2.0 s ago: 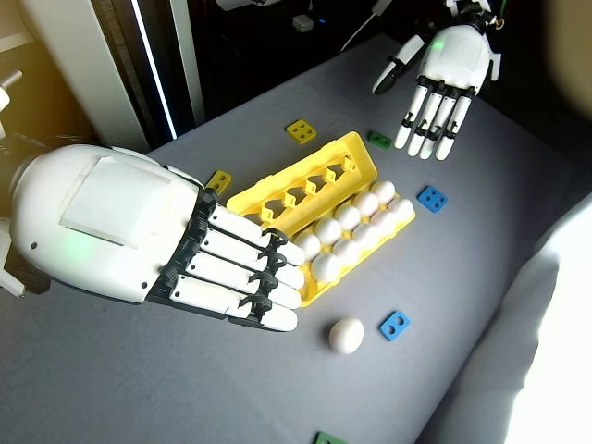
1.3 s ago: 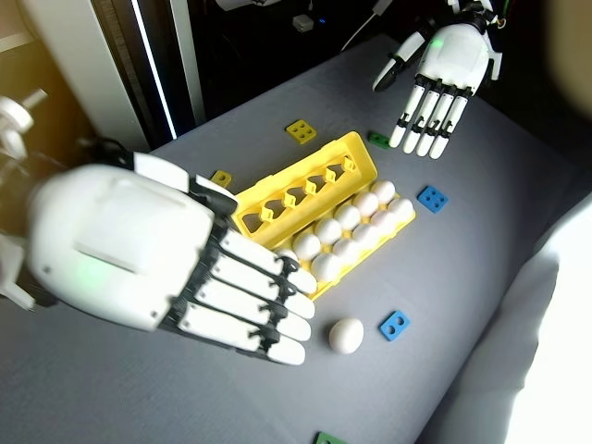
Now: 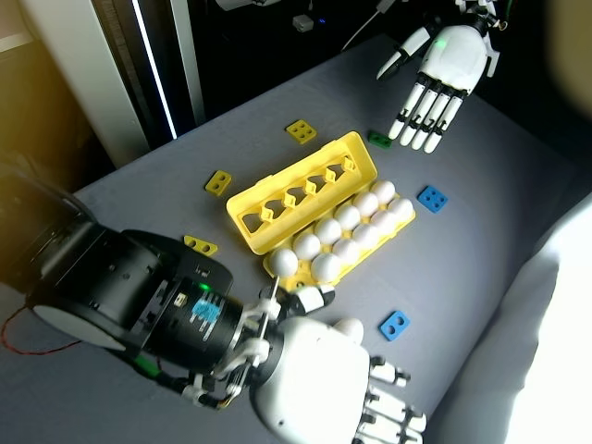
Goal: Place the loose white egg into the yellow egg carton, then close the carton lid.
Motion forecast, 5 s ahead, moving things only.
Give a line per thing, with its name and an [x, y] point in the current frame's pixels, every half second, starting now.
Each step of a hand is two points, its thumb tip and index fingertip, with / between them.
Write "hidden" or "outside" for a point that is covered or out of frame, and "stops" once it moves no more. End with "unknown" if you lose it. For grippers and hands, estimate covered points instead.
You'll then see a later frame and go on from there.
left robot hand: [333, 293]/[408, 380] [339, 294]/[404, 360] [336, 304]/[390, 355] [334, 306]/[383, 350] [334, 306]/[378, 345] [331, 309]/[373, 341] [332, 314]/[368, 339] [332, 318]/[366, 339] [333, 320]/[365, 339] [336, 325]/[371, 342] [332, 319]/[369, 335]
right robot hand: [378, 78]/[391, 138] [366, 72]/[371, 132] [362, 64]/[364, 125] [358, 62]/[358, 124] [352, 62]/[352, 125] [354, 64]/[354, 126] stops

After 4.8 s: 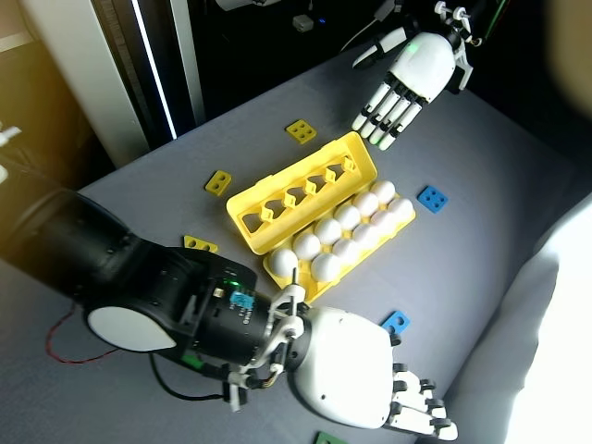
left robot hand: [339, 327]/[376, 345] [323, 306]/[359, 321] [307, 285]/[343, 296] [295, 267]/[329, 276] [293, 268]/[329, 275] [290, 269]/[329, 274] [282, 252]/[337, 265] [270, 223]/[351, 251] [219, 186]/[320, 235] [196, 163]/[300, 228] [193, 167]/[296, 236]
right robot hand: [353, 67]/[354, 129] [353, 67]/[354, 129] [353, 67]/[354, 129] [353, 68]/[354, 130] [353, 68]/[354, 130] [353, 68]/[354, 130] [353, 68]/[354, 130] [353, 70]/[354, 131] [351, 72]/[353, 132] [345, 75]/[346, 134] [337, 78]/[336, 137]

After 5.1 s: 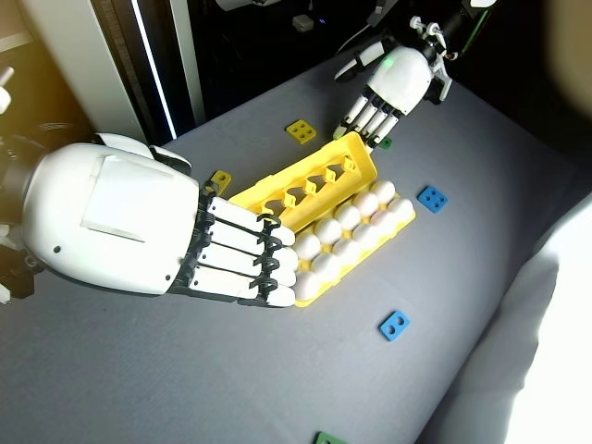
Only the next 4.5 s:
yellow egg carton lid: [302, 192] [302, 192] [321, 188] [330, 205] [339, 223] [344, 233] stops
left robot hand: [191, 170]/[294, 239] [189, 175]/[292, 244] [190, 179]/[292, 248] [190, 180]/[291, 248] [190, 181]/[290, 247] [191, 182]/[290, 246] [192, 180]/[290, 244] [191, 176]/[287, 239] [188, 183]/[282, 241] [185, 178]/[281, 233]
right robot hand: [336, 79]/[335, 138] [327, 83]/[327, 142] [333, 84]/[335, 144] [340, 88]/[344, 149] [348, 93]/[354, 154] [359, 79]/[367, 138] [373, 46]/[383, 103] [376, 47]/[387, 105] [364, 48]/[373, 109] [357, 51]/[365, 111]

